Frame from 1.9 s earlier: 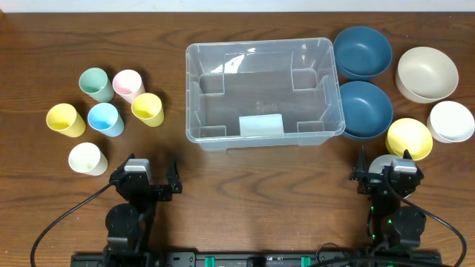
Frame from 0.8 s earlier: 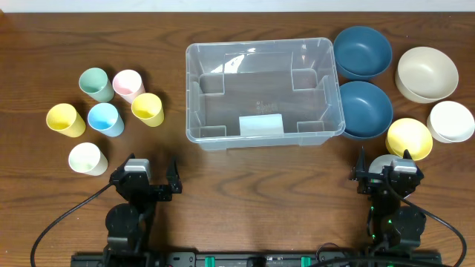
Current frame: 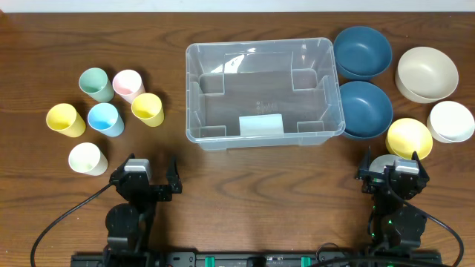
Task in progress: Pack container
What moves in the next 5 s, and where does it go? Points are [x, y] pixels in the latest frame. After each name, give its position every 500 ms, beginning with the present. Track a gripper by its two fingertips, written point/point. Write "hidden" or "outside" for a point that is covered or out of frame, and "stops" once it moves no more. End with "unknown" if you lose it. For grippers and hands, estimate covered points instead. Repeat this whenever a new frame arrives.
robot's right gripper: [369, 147]/[413, 154] [369, 141]/[414, 145] [368, 89]/[416, 82] [345, 69]/[381, 66] [413, 61]/[450, 83] [424, 87]/[445, 113] [421, 71]/[432, 96] [411, 72]/[421, 95] [421, 72]/[433, 97] [425, 87]/[437, 110] [420, 92]/[428, 108]

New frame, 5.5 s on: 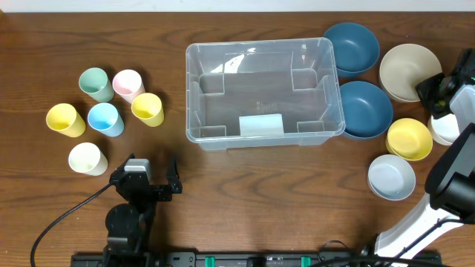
beige bowl: [410, 73] [400, 64] [341, 31] [293, 42] [282, 67] [284, 81] stops
robot's right gripper: [425, 98]/[425, 98] [437, 90]/[437, 90] [416, 13]/[416, 13] [309, 51]/[309, 51] [315, 67]/[315, 67] [309, 71]/[320, 71] [308, 63]/[325, 63] [384, 37]/[401, 45] [369, 58]/[381, 65] [366, 65]/[371, 69] [371, 68]/[371, 68]

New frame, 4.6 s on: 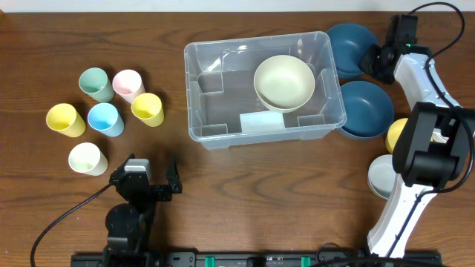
dark blue bowl: [352, 50] [352, 57] [348, 38] [344, 18] [316, 39] [288, 67] [282, 82] [286, 82] stops
robot's right gripper: [367, 65]/[370, 68] [377, 70]/[377, 70] [423, 77]/[423, 77] [397, 13]/[397, 13] [324, 57]/[324, 57] [316, 71]/[317, 71] [302, 72]/[324, 77] [370, 58]/[394, 70] [388, 84]/[412, 98] [391, 98]/[413, 112] [390, 110]/[401, 116]

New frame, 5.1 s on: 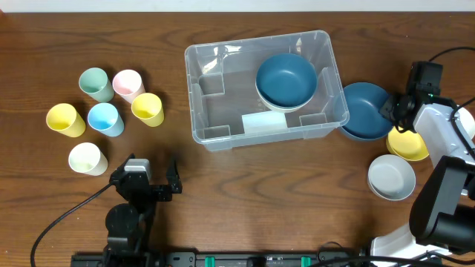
dark blue bowl: [366, 111] [365, 109] [371, 98] [387, 77] [382, 57] [340, 55] [302, 68] [290, 76] [287, 79] stops
robot's right gripper: [391, 111]/[400, 115] [392, 113]/[397, 116] [397, 111]/[397, 111] [407, 101]/[407, 101] [447, 68]/[447, 68] [358, 62]/[358, 62] [326, 73]/[326, 73] [309, 74]/[323, 78] [314, 79]/[329, 82] [321, 96]/[330, 98] [325, 112]/[331, 113]

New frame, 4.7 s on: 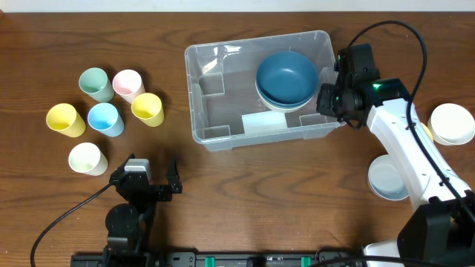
small yellow bowl: [409, 139] [409, 139] [409, 139] [409, 139] [409, 139] [410, 141] [412, 143] [402, 139] [341, 106] [281, 73] [238, 63]
robot's right gripper: [323, 104]/[330, 106] [326, 118]/[332, 119] [326, 117]/[332, 118] [328, 86]/[340, 89] [401, 99]/[420, 111] [397, 117]/[416, 130] [389, 132]/[399, 139] [395, 135]/[395, 135] [397, 112]/[397, 112] [305, 47]/[305, 47] [204, 78]/[204, 78]

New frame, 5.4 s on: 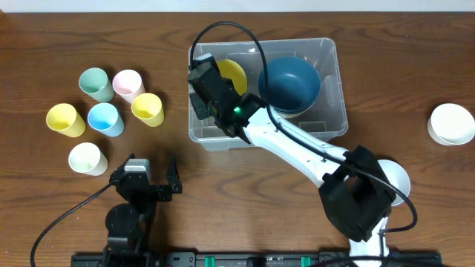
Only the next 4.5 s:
robot's right gripper: [204, 88]/[204, 88] [215, 86]/[215, 86] [211, 86]/[219, 84] [228, 82]/[248, 76] [371, 61]/[398, 71] [426, 94]/[448, 111] [432, 106]/[453, 121] [427, 114]/[437, 121] [426, 114]/[435, 120] [428, 120]/[428, 120]

